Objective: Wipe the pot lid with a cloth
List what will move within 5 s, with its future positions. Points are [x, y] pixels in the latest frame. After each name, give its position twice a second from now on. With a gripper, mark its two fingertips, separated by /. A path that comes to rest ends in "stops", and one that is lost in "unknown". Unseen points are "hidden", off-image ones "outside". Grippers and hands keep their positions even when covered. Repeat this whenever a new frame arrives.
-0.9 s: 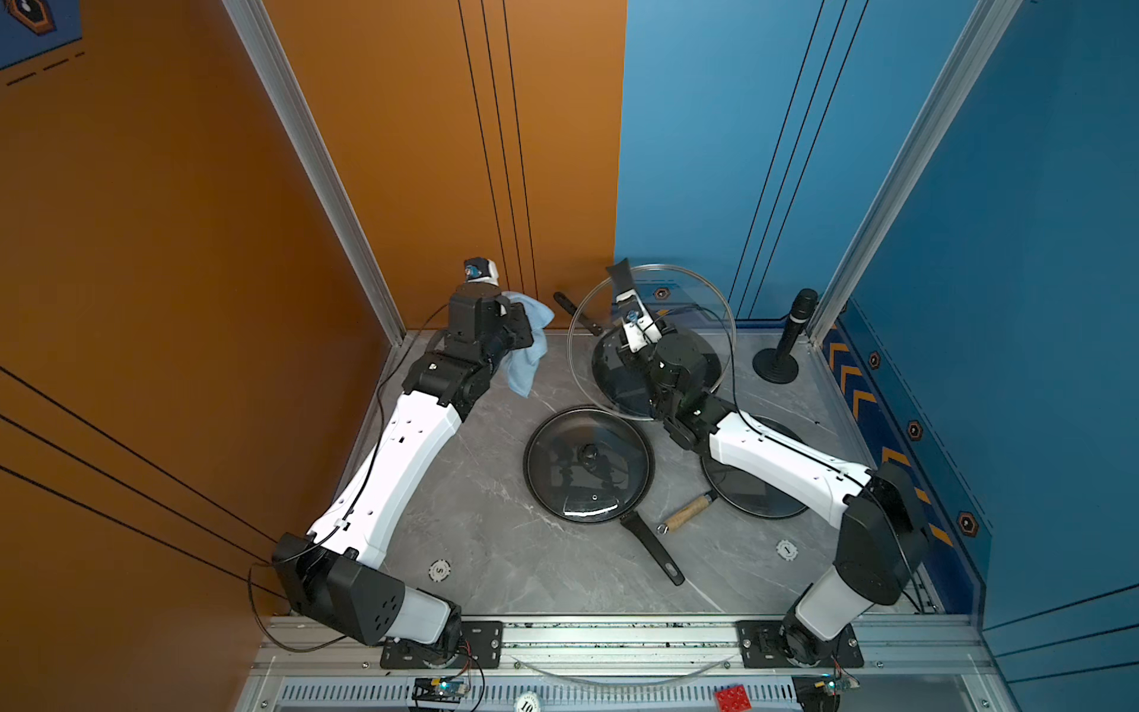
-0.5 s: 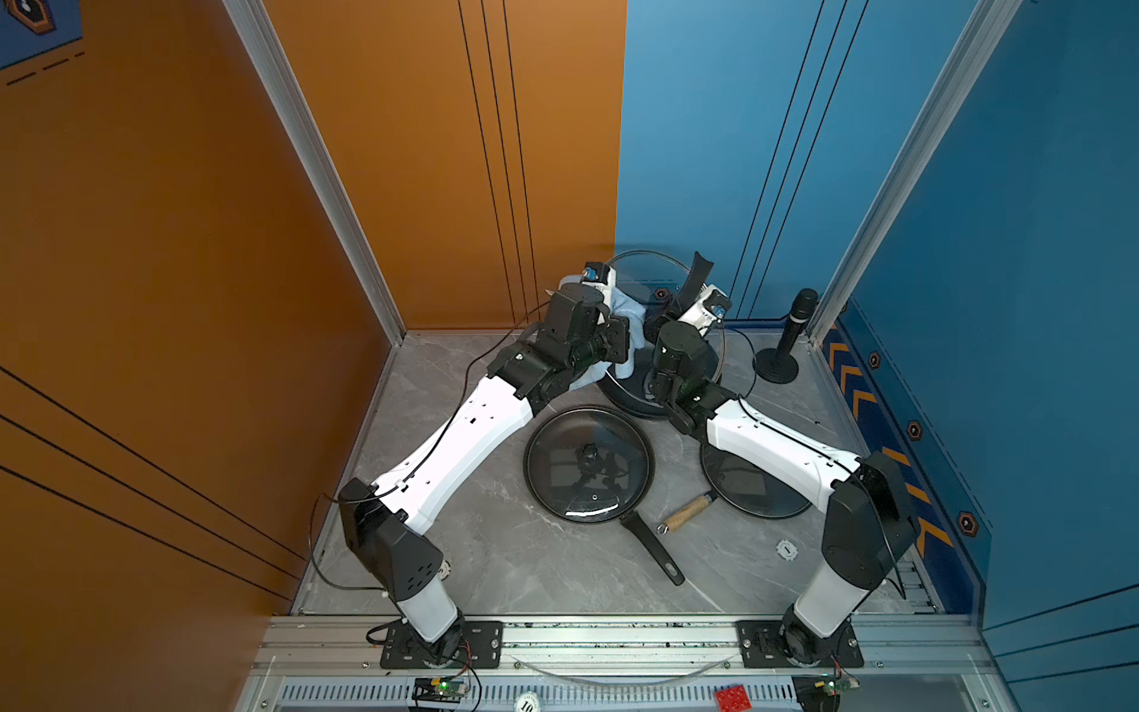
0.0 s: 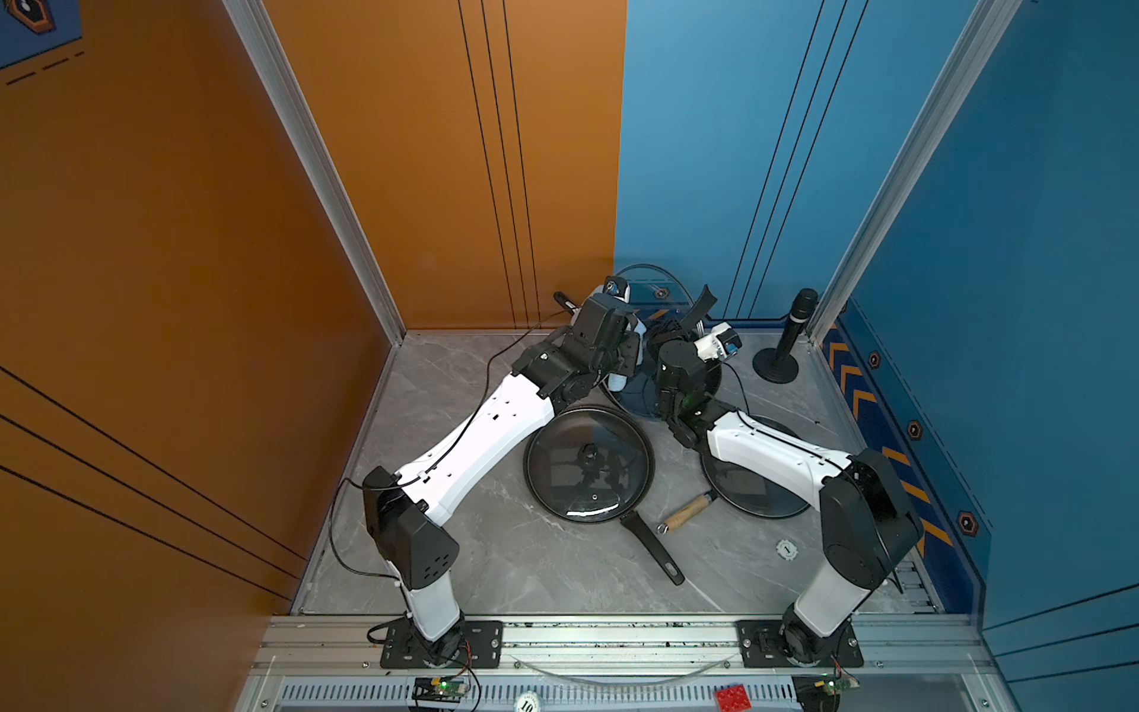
glass pot lid: [648, 333] [661, 288] [665, 263] [628, 295] [637, 303] [653, 326] [625, 354] [643, 352] [674, 342] [667, 346] [662, 357]
light blue cloth: [618, 338] [627, 337] [635, 363] [598, 326] [609, 360] [527, 340] [579, 337] [544, 343] [487, 368] [503, 385] [510, 393]
left gripper: [634, 326]/[639, 340] [651, 324]/[665, 337] [647, 333]/[658, 348] [600, 308]/[603, 326] [603, 336]/[607, 354] [541, 311]/[545, 328] [581, 313]/[585, 330] [527, 332]/[533, 348] [483, 345]/[492, 361] [500, 360]/[508, 376] [509, 366]/[516, 382]
right gripper: [655, 322]/[666, 335] [671, 285]/[682, 297] [676, 260]/[691, 269] [628, 281]/[646, 281] [634, 290]/[651, 290] [646, 311]/[662, 304] [624, 352]/[637, 343] [622, 328]/[638, 319] [660, 328]/[677, 326] [652, 331]/[669, 330] [650, 339]/[666, 337]

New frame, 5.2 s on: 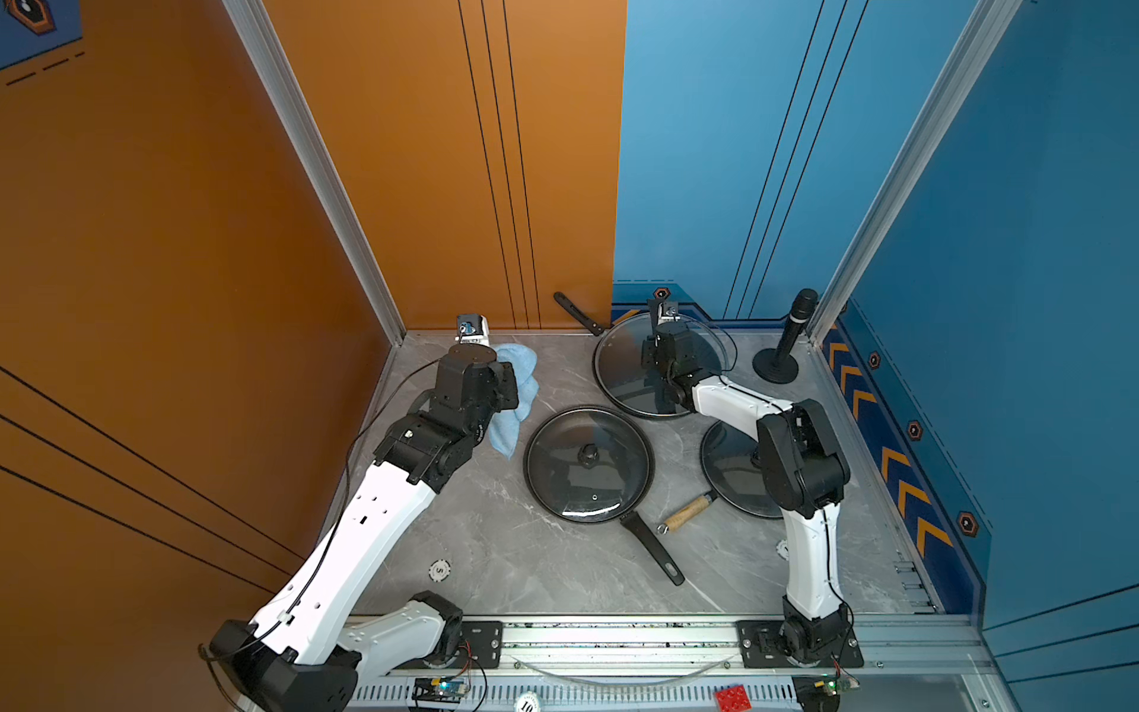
light blue cloth: [511, 393] [514, 393] [514, 393] [505, 396] [500, 407] [500, 431] [500, 445] stops
left gripper: [511, 365]/[518, 381] [514, 365]/[521, 381] [514, 365]/[521, 381] [501, 364]/[508, 380] [490, 365]/[498, 384] [483, 371]/[494, 395] [477, 382]/[489, 411] [479, 407]/[489, 431] [483, 425]/[491, 445] stops
right gripper: [650, 344]/[666, 342] [646, 344]/[662, 342] [646, 344]/[662, 342] [659, 327]/[670, 314] [676, 324]/[683, 303] [699, 342]/[706, 318] [724, 367]/[731, 342] [756, 408]/[764, 383] [772, 445]/[781, 420] [748, 463]/[758, 438] [737, 459]/[746, 433]

